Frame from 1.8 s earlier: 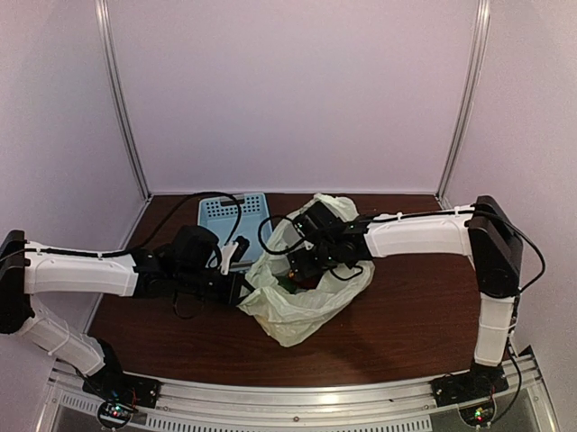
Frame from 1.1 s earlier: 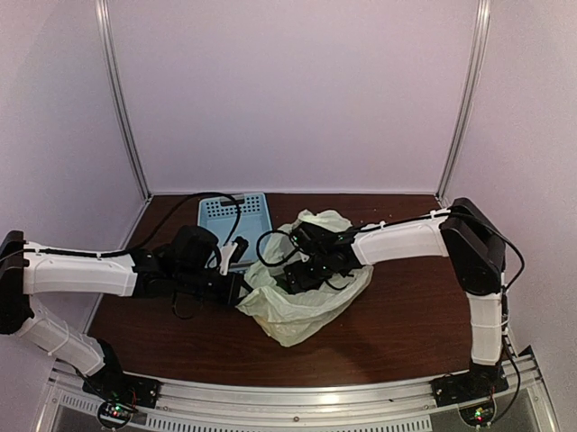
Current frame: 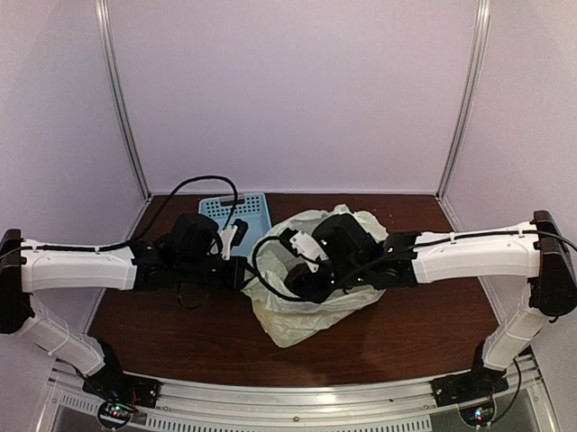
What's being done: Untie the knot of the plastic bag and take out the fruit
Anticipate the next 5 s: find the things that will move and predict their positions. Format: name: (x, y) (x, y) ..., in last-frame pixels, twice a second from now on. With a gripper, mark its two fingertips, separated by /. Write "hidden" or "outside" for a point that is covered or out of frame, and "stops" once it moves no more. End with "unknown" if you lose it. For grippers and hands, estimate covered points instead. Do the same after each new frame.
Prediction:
dark red apple: (298, 279) (286, 233) (266, 176) hidden hidden hidden (227, 251) (226, 243) (221, 240) hidden hidden
robot's left gripper: (259, 276)/(259, 276) (258, 274)/(261, 274) (213, 229)/(240, 234) (159, 201)/(186, 202) (147, 213)/(177, 216) (147, 214)/(177, 217) (147, 211)/(177, 214) (162, 204)/(188, 210) (232, 223)/(250, 233) (250, 244)/(266, 252) (265, 264)/(267, 265)
robot's right gripper: (283, 292)/(307, 270) (264, 246)/(293, 228) (243, 186)/(274, 174) (216, 210)/(247, 197) (231, 229)/(258, 218) (232, 232)/(260, 221) (229, 234)/(258, 222) (218, 195)/(251, 180) (278, 246)/(304, 232) (291, 255)/(316, 242) (306, 277)/(329, 265)

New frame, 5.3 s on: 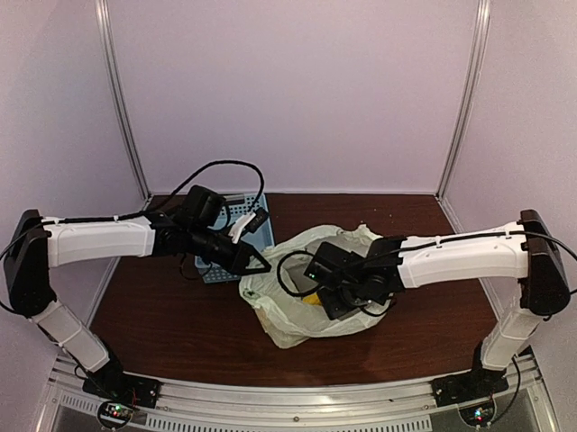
green pear: hidden hidden hidden hidden hidden hidden hidden (307, 285) (305, 260) (271, 217) (241, 214)
robot's left gripper: (269, 269)/(270, 269) (275, 277)/(276, 278) (276, 277)/(276, 277) (275, 279)/(275, 279) (274, 279)/(274, 279) (274, 279)/(274, 279) (274, 279)/(274, 279) (273, 279)/(274, 279) (263, 261)/(274, 271) (215, 214)/(235, 223) (169, 191)/(195, 195)
robot's right gripper: (327, 304)/(351, 291) (318, 296)/(349, 284) (318, 283)/(346, 271) (321, 289)/(349, 277) (328, 294)/(356, 282) (331, 298)/(352, 289) (328, 291)/(345, 285) (307, 290)/(323, 281) (305, 263)/(322, 255) (272, 209)/(292, 202) (235, 213)/(252, 205)

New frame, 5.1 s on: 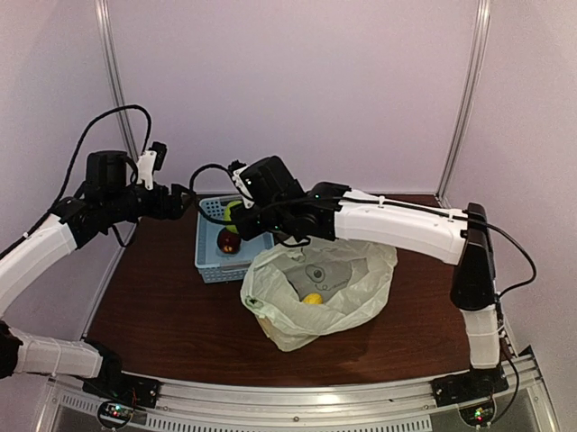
green pear: (236, 216) (239, 234) (238, 252) (234, 254) stops
robot's left gripper: (168, 191)/(195, 195) (173, 195)/(199, 200) (174, 195)/(199, 201) (174, 196)/(200, 201) (178, 199)/(203, 204) (200, 256)/(222, 256) (223, 276)/(243, 272) (237, 284)/(256, 280) (252, 297)/(266, 296) (257, 295)/(258, 295) (256, 296)/(256, 296)
robot's right gripper: (235, 216)/(252, 209) (239, 233)/(254, 226) (239, 237)/(259, 228) (236, 234)/(258, 224) (241, 190)/(266, 181) (269, 240)/(295, 224) (272, 291)/(298, 273) (262, 319)/(288, 298) (263, 322)/(284, 306) (280, 297)/(303, 285) (290, 308)/(310, 299)

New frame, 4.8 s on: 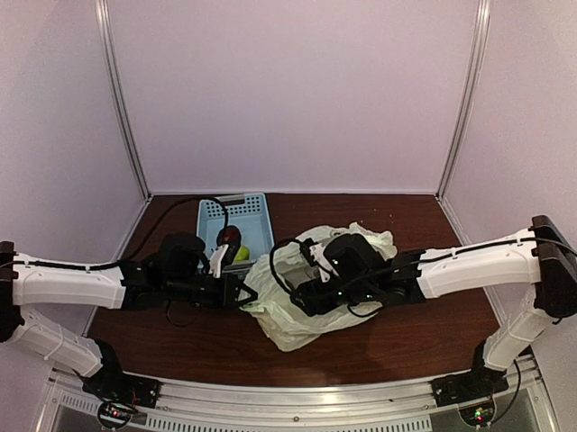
pale green plastic bag: (318, 285) (317, 287) (324, 274) (334, 272) (335, 278) (332, 277) (331, 279) (329, 282) (327, 283) (322, 283) (315, 283)
robot's left gripper: (256, 296)/(256, 296) (255, 296)/(256, 296) (279, 274)/(279, 274) (291, 259)/(292, 259) (256, 260)/(279, 261) (240, 275)/(264, 269) (261, 290)/(286, 283) (273, 286)/(294, 279) (283, 284)/(284, 284) (275, 282)/(275, 282) (274, 284)/(275, 284)
robot's right gripper: (292, 300)/(312, 291) (288, 315)/(294, 312) (300, 283)/(300, 283) (314, 281)/(314, 281) (302, 296)/(302, 296) (297, 288)/(297, 288) (285, 294)/(285, 294) (283, 300)/(283, 300) (279, 302)/(292, 295) (312, 283)/(333, 276) (289, 294)/(314, 284)

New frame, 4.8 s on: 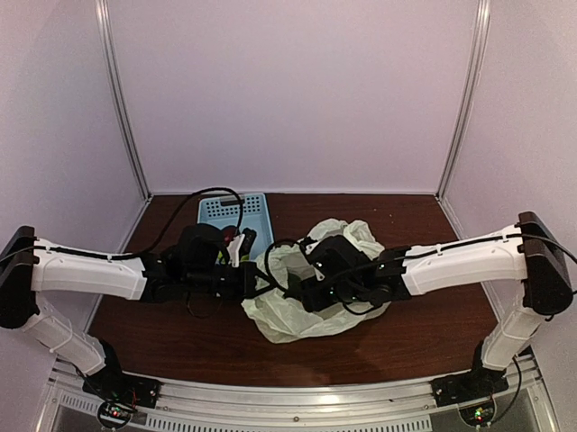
pale green plastic bag: (316, 283) (312, 284) (310, 286) (307, 287) (306, 288) (306, 288) (306, 288) (306, 289) (300, 300) (296, 310) (295, 311)
dark green avocado: (293, 284) (289, 285) (286, 285) (285, 286) (283, 286) (283, 286) (282, 287) (282, 289) (281, 294) (278, 301) (278, 304)
robot's left gripper: (274, 284)/(275, 284) (272, 284)/(273, 284) (268, 285)/(269, 285) (261, 286)/(261, 286) (260, 287)/(260, 287) (260, 287)/(260, 287) (261, 287)/(261, 287) (263, 290)/(263, 290) (255, 303)/(255, 303) (243, 318)/(243, 318) (237, 323)/(237, 323)
robot's right gripper: (297, 294)/(321, 284) (281, 303)/(306, 290) (278, 308)/(303, 295) (289, 308)/(314, 298) (273, 318)/(298, 305) (275, 314)/(289, 308) (305, 264)/(320, 260) (295, 298)/(319, 288) (288, 326)/(317, 309) (300, 341)/(328, 319) (289, 321)/(321, 300)

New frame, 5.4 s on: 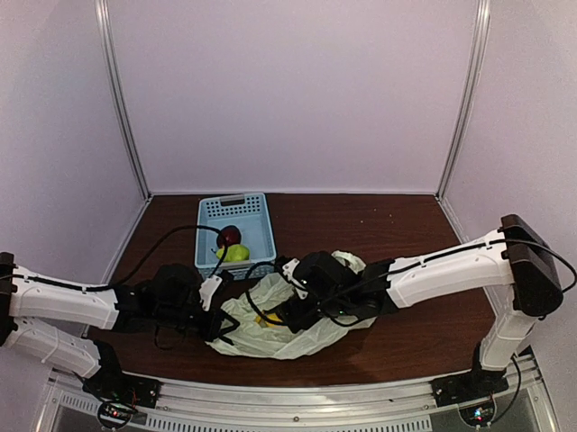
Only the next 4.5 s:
pale green plastic bag: (292, 309) (291, 307) (291, 305) (293, 297) stops
long yellow fruit: (280, 320) (280, 318) (278, 315) (278, 305) (274, 278) (243, 220) (236, 217) (245, 238) (256, 247) (257, 247)
dark green avocado: hidden hidden (273, 302) (274, 295) (272, 292) stops
small yellow fruit: (258, 319) (259, 314) (259, 312) (259, 307) (259, 304) stops
robot's left gripper: (238, 324)/(238, 324) (240, 320)/(241, 321) (243, 316)/(243, 316) (243, 307)/(243, 307) (244, 305)/(245, 305) (244, 304)/(244, 304) (240, 302)/(240, 302) (239, 302)/(239, 302) stops
robot's right gripper: (278, 314)/(303, 297) (278, 324)/(298, 300) (279, 322)/(290, 308) (281, 308)/(292, 295) (274, 294)/(286, 282) (243, 223)/(261, 215) (235, 220)/(254, 215) (239, 241)/(256, 237) (237, 235)/(261, 229) (239, 214)/(264, 205)

